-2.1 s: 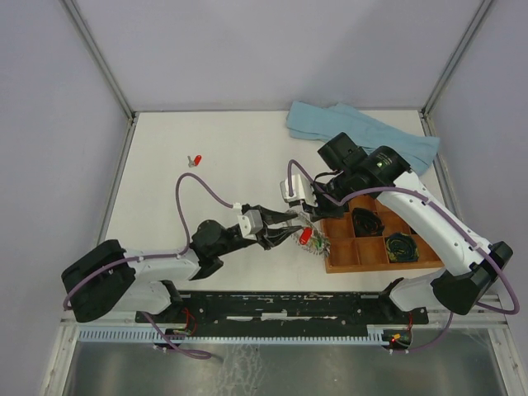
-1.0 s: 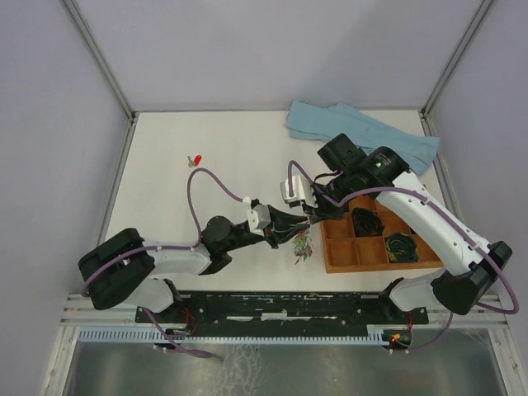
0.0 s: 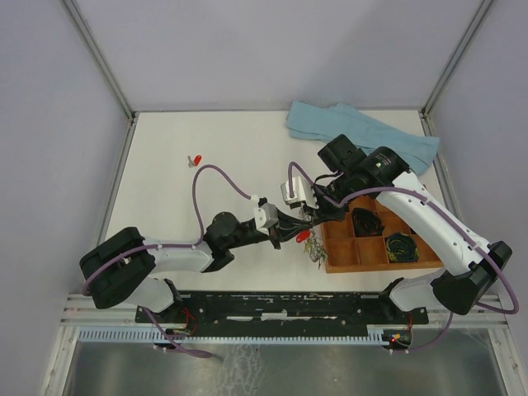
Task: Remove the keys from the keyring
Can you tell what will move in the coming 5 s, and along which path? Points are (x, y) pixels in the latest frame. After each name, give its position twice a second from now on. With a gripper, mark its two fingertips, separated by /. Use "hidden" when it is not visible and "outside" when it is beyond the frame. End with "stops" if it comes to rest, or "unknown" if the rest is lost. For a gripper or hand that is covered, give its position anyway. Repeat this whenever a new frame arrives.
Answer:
large metal keyring with keys and red tag: (312, 237) (299, 236) (288, 222) (286, 220) (285, 223) (291, 235) (292, 251) (297, 250) stops
robot's left gripper: (312, 224)/(312, 224) (298, 226)/(298, 226) (284, 212)/(284, 212) (282, 207)/(282, 207) (282, 206)/(282, 207) (253, 214)/(260, 230) (261, 231)/(266, 246) (273, 239)/(276, 250) (279, 237)/(282, 249) (286, 247)/(289, 261) (292, 247)/(297, 262)
robot's right gripper: (313, 223)/(313, 223) (312, 230)/(308, 217) (292, 219)/(289, 205) (284, 211)/(282, 204) (284, 208)/(284, 208) (301, 227)/(301, 227) (304, 242)/(304, 242) (301, 238)/(301, 238) (303, 242)/(303, 242) stops

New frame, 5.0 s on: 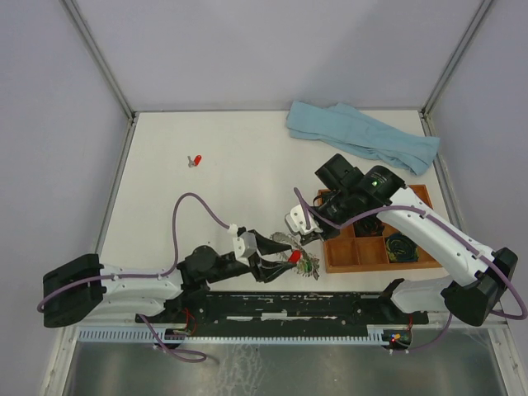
robot's left gripper: (292, 247)/(296, 262) (292, 246)/(298, 257) (291, 248)/(294, 254) (289, 248)/(289, 248) (288, 246)/(290, 250) (293, 248)/(296, 254) (293, 245)/(296, 251) (294, 241)/(297, 246) (291, 240)/(292, 242) (290, 241)/(291, 243) (288, 240)/(288, 240)

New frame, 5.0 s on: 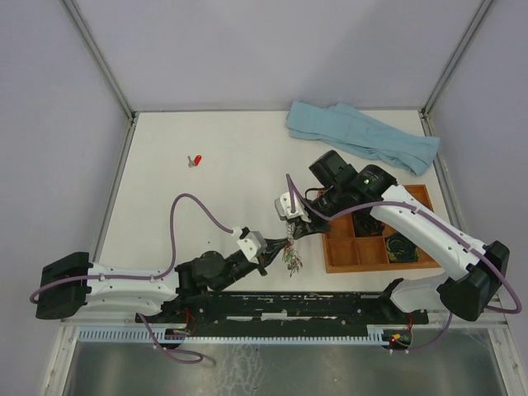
large metal keyring with keys and red tag: (292, 247) (288, 245) (283, 243) (282, 242) (281, 243) (277, 244) (275, 245) (274, 245) (271, 243) (270, 241) (274, 239)
robot's left gripper: (288, 240)/(288, 240) (283, 235)/(283, 235) (278, 232)/(278, 232) (275, 232)/(275, 232) (274, 232)/(274, 232) (273, 230)/(273, 230) (272, 227)/(272, 227) (269, 225)/(269, 225) stops
robot's right gripper: (294, 237)/(294, 237) (289, 234)/(289, 234) (286, 233)/(286, 233) (285, 233)/(285, 233) (283, 235)/(283, 235) (281, 234)/(281, 234) (278, 232)/(278, 232) (273, 232)/(273, 232) (271, 229)/(271, 229) (271, 227)/(271, 227) (276, 228)/(276, 228)

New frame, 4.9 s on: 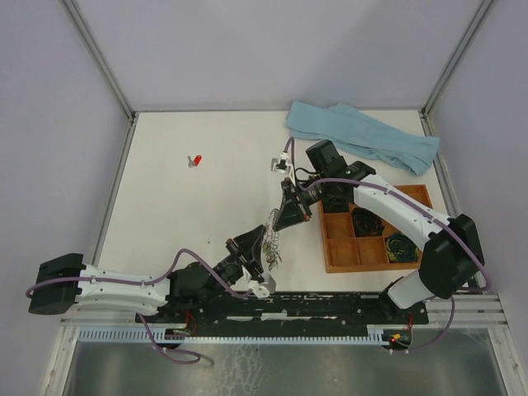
large metal keyring with keys and red tag: (271, 239) (279, 241) (286, 247) (292, 253) (291, 256) (292, 258) (293, 254) stops
robot's left gripper: (265, 227)/(265, 227) (267, 230)/(267, 230) (256, 236)/(264, 248) (269, 247)/(273, 256) (281, 256)/(282, 260) (287, 250)/(289, 255) (292, 248)/(294, 253) stops
robot's right gripper: (275, 227)/(275, 227) (282, 228)/(282, 228) (294, 236)/(294, 236) (297, 243)/(297, 243) (297, 246)/(297, 246) (297, 249)/(297, 249) (298, 250)/(298, 250) (296, 248)/(296, 248) stops

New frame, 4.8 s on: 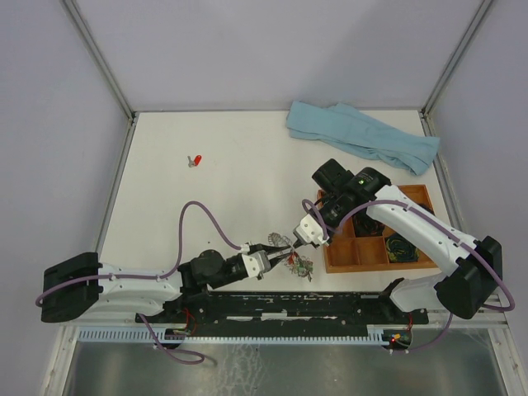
large metal keyring with keys and red tag: (290, 254) (289, 253) (288, 252) (288, 251) (287, 250) (287, 248) (286, 246) (284, 241) (281, 239) stops
robot's left gripper: (291, 248)/(292, 251) (291, 247)/(292, 249) (291, 247)/(291, 247) (289, 244)/(289, 244) (287, 241)/(287, 241) (285, 236)/(285, 236) (285, 237)/(285, 237) (272, 225)/(276, 235) (271, 227)/(274, 235) (271, 224)/(274, 231) (276, 228)/(277, 229)
robot's right gripper: (294, 247)/(294, 247) (294, 247)/(294, 247) (294, 246)/(294, 246) (292, 245)/(292, 245) (291, 243)/(291, 243) (289, 239)/(288, 237) (286, 235)/(286, 235) (283, 228)/(283, 228) (277, 227)/(277, 227) stops

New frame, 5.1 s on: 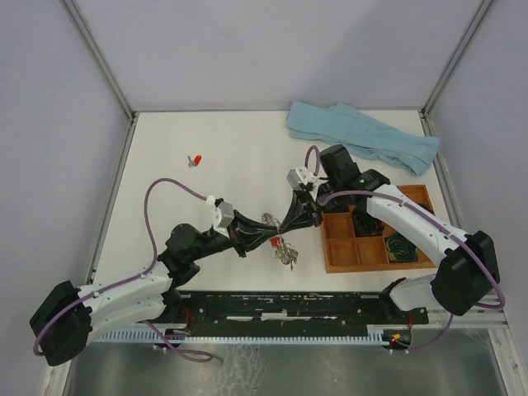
robot's left gripper: (277, 228)/(277, 229) (279, 232)/(279, 232) (278, 231)/(278, 231) (281, 228)/(281, 228) (283, 230)/(283, 230) (282, 230)/(283, 231) (265, 222)/(268, 231) (272, 222)/(274, 228) (277, 225)/(278, 228) (280, 228)/(280, 228) (282, 228)/(282, 228)
robot's right gripper: (279, 230)/(279, 230) (279, 230)/(279, 230) (280, 229)/(280, 229) (286, 226)/(286, 226) (287, 228)/(287, 228) (285, 229)/(285, 229) (280, 226)/(280, 226) (280, 226)/(280, 226) (280, 227)/(280, 227) (281, 228)/(281, 227) (292, 231)/(289, 224)

